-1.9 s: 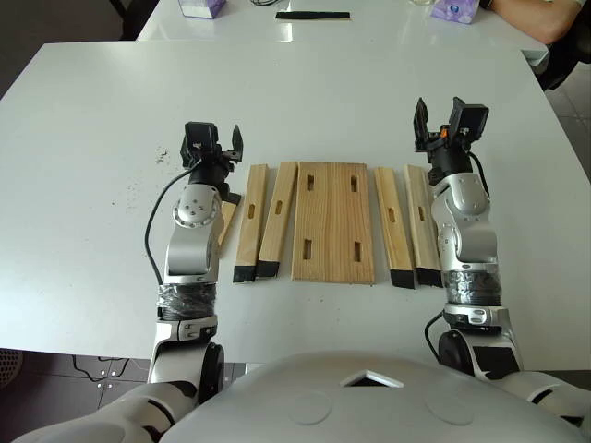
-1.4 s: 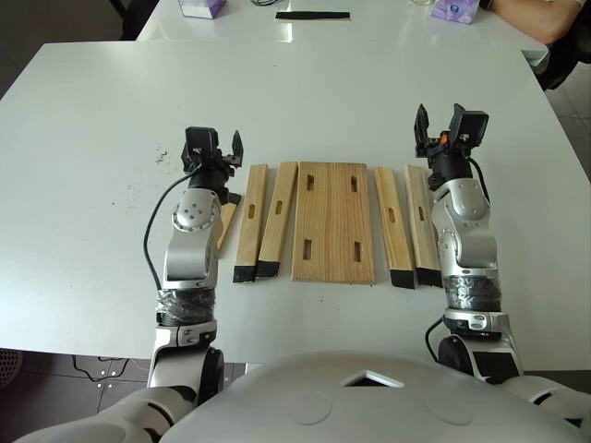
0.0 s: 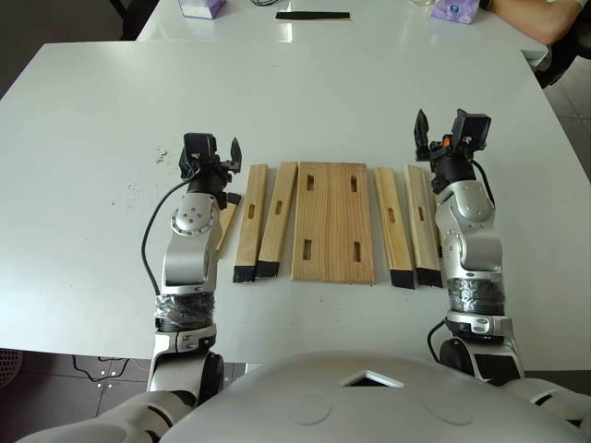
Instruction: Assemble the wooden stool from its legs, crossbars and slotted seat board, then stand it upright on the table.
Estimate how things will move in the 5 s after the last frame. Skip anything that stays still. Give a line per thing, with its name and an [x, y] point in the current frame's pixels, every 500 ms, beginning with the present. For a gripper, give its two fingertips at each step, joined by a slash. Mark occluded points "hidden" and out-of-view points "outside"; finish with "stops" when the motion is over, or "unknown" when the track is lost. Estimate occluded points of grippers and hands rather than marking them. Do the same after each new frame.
short wooden crossbar with two black ends: [223, 225] [223, 225] [223, 225] [220, 224] [221, 199] [278, 122] [327, 103] [344, 129] [350, 138] [352, 157] [356, 149]
left gripper: [187, 139]/[235, 137] [181, 177]/[229, 182] [181, 209]/[228, 218] [197, 220]/[228, 227] [209, 197]/[230, 200] [262, 123]/[284, 135] [311, 103]/[330, 123] [328, 126]/[345, 149] [334, 135]/[350, 159] [337, 152]/[352, 177] [328, 137]/[345, 162]
right gripper: [421, 109]/[460, 109] [426, 118]/[464, 119] [430, 125]/[467, 126] [432, 127]/[468, 129] [432, 116]/[469, 116] [394, 95]/[416, 69] [370, 131]/[368, 78] [372, 172]/[354, 111] [372, 165]/[356, 113] [367, 161]/[355, 126] [367, 151]/[362, 123]

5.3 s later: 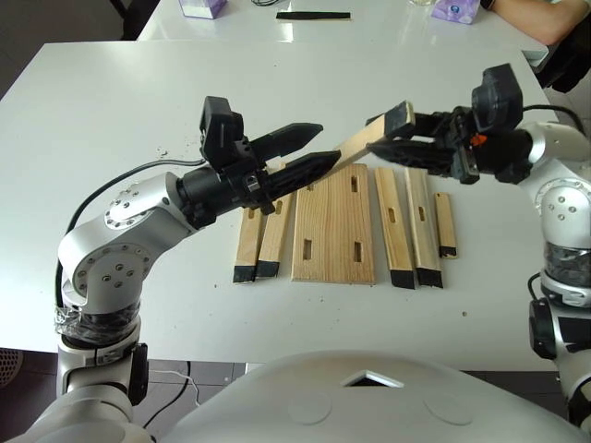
short wooden crossbar with two black ends: [358, 145] [440, 182] [442, 192] [438, 207] [433, 204] [430, 216] [433, 201] [436, 200] [438, 200] [435, 200] [432, 199]
pale slotted wooden leg: [422, 224] [422, 224] [422, 224] [425, 229] [422, 228] [420, 238] [418, 226] stops
left gripper: [323, 127]/[341, 153] [307, 136]/[325, 157] [306, 144]/[326, 163] [309, 150]/[328, 169] [313, 159]/[332, 178] [313, 163]/[331, 181] [312, 162]/[330, 180] [313, 160]/[332, 179] [314, 156]/[333, 175] [316, 155]/[334, 174] [313, 160]/[331, 178]
right gripper: [367, 146]/[367, 121] [441, 187]/[441, 166] [441, 197]/[441, 179] [436, 213]/[436, 194] [430, 212]/[428, 194] [413, 234]/[413, 215] [416, 192]/[420, 167] [417, 142]/[426, 111] [407, 138]/[416, 109] [393, 167]/[401, 146] [409, 199]/[415, 176]

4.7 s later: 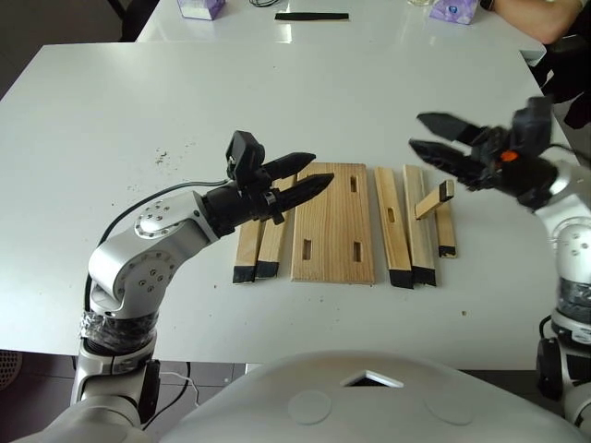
short wooden crossbar with two black ends: [434, 199] [430, 199] [432, 189] [433, 186] [435, 184] [436, 184] [434, 185] [431, 186] [449, 149] [467, 112] [478, 75]
pale slotted wooden leg: [418, 223] [419, 223] [421, 212] [421, 210] [421, 209] [421, 209] [421, 209] [421, 209] [413, 173] [404, 138] [378, 107]
slotted wooden leg with black tip: [393, 226] [393, 226] [393, 226] [394, 226] [394, 226] [394, 226] [394, 226] [394, 226] [391, 231] [387, 235] [385, 238]
left gripper: [316, 155]/[334, 174] [311, 163]/[329, 180] [309, 165]/[328, 182] [306, 168]/[327, 184] [305, 170]/[326, 185] [304, 170]/[325, 185] [303, 170]/[323, 184] [302, 169]/[322, 184] [301, 154]/[323, 170] [299, 139]/[324, 157] [319, 126]/[345, 154]
right gripper: [409, 141]/[417, 115] [409, 238]/[413, 216] [417, 263]/[419, 240] [417, 245]/[428, 222] [415, 233]/[432, 210] [412, 231]/[430, 210] [414, 228]/[433, 210] [416, 226]/[436, 210] [414, 202]/[434, 185] [413, 178]/[432, 160] [412, 166]/[423, 140]

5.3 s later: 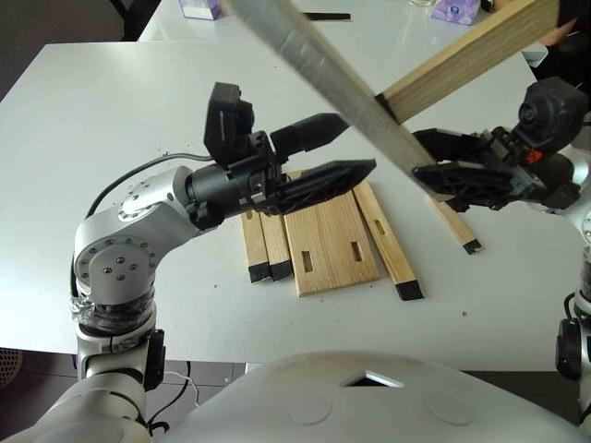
short wooden crossbar with two black ends: [478, 52] [445, 106] [436, 123] [399, 160] [361, 197] [332, 227] [333, 232] [335, 235] [341, 231] [344, 227] [338, 216]
pale slotted wooden leg: [346, 93] [331, 146] [331, 150] [307, 179] [283, 208] [265, 232] [271, 237] [277, 240] [282, 230] [285, 219] [277, 204]
slotted wooden seat board: [325, 229] [325, 229] [325, 229] [325, 229] [325, 229] [324, 228] [320, 224] [318, 220] [327, 216] [334, 212] [333, 207]
left gripper: [351, 120]/[376, 162] [357, 122]/[374, 160] [360, 140]/[372, 168] [333, 168]/[345, 196] [305, 196]/[317, 225] [284, 219]/[296, 248] [289, 222]/[299, 252] [294, 224]/[302, 253] [301, 217]/[305, 247] [301, 208]/[303, 239] [272, 194]/[280, 228]
right gripper: [413, 171]/[412, 134] [388, 201]/[388, 166] [382, 203]/[380, 170] [394, 205]/[395, 176] [405, 208]/[411, 182] [413, 210]/[422, 187] [410, 213]/[419, 190] [407, 214]/[416, 191] [403, 210]/[413, 188] [400, 205]/[411, 184] [399, 203]/[409, 181]

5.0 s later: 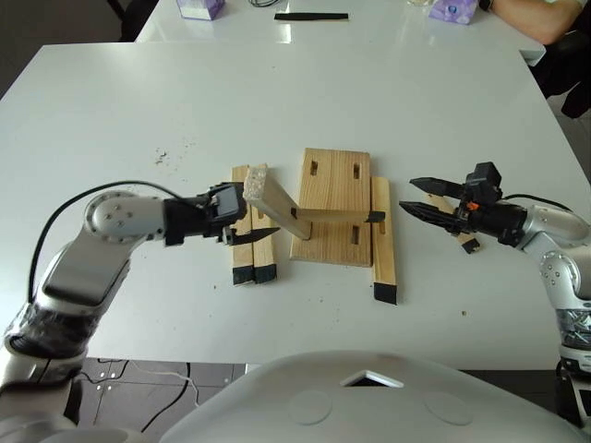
slotted wooden leg with black tip: [242, 223] [243, 223] [240, 222] [228, 217] [227, 216] [229, 203] [220, 44] [346, 53] [401, 89] [410, 106] [444, 42]
left gripper: [272, 194]/[280, 228] [222, 209]/[248, 232] [215, 229]/[244, 247] [198, 217]/[223, 230] [204, 223]/[229, 235] [209, 218]/[230, 224] [193, 43]/[244, 48] [266, 91]/[304, 137] [305, 141]/[333, 192] [316, 149]/[339, 197] [304, 47]/[334, 102]
right gripper: [399, 203]/[409, 181] [411, 211]/[423, 191] [407, 212]/[421, 193] [404, 213]/[417, 194] [403, 207]/[417, 188] [407, 195]/[422, 178] [447, 62]/[463, 37] [430, 110]/[445, 37] [376, 149]/[358, 79] [365, 163]/[346, 105] [401, 83]/[395, 29]

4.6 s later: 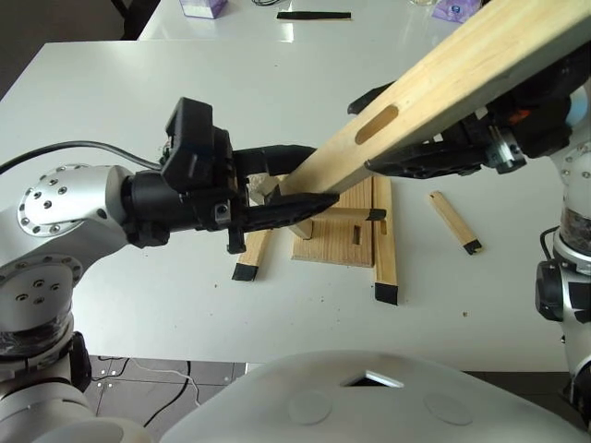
slotted wooden leg with black tip: [411, 109] [452, 26] [447, 144] [432, 169] [417, 193] [423, 197] [434, 196] [442, 192] [438, 185] [428, 190] [420, 201]
slotted wooden leg with black tip: [383, 240] [383, 240] [383, 240] [383, 240] [382, 240] [404, 242] [431, 245] [450, 247] stops
short wooden crossbar with one black end: [453, 222] [453, 222] [453, 222] [453, 222] [453, 222] [461, 227] [471, 232] [477, 235] stops
left gripper: [318, 150]/[340, 197] [300, 21]/[332, 78] [251, 71]/[285, 106] [256, 79]/[287, 120] [260, 86]/[290, 133] [264, 89]/[292, 136] [268, 90]/[295, 136] [269, 92]/[296, 135] [261, 68]/[289, 108] [235, 34]/[265, 69] [227, 32]/[258, 64]
right gripper: [365, 165]/[348, 110] [410, 62]/[407, 9] [404, 180]/[404, 148] [394, 200]/[394, 169] [383, 220]/[383, 190] [392, 221]/[392, 193] [404, 218]/[406, 191] [414, 212]/[416, 186] [406, 207]/[409, 182] [394, 212]/[396, 186] [387, 224]/[387, 197]

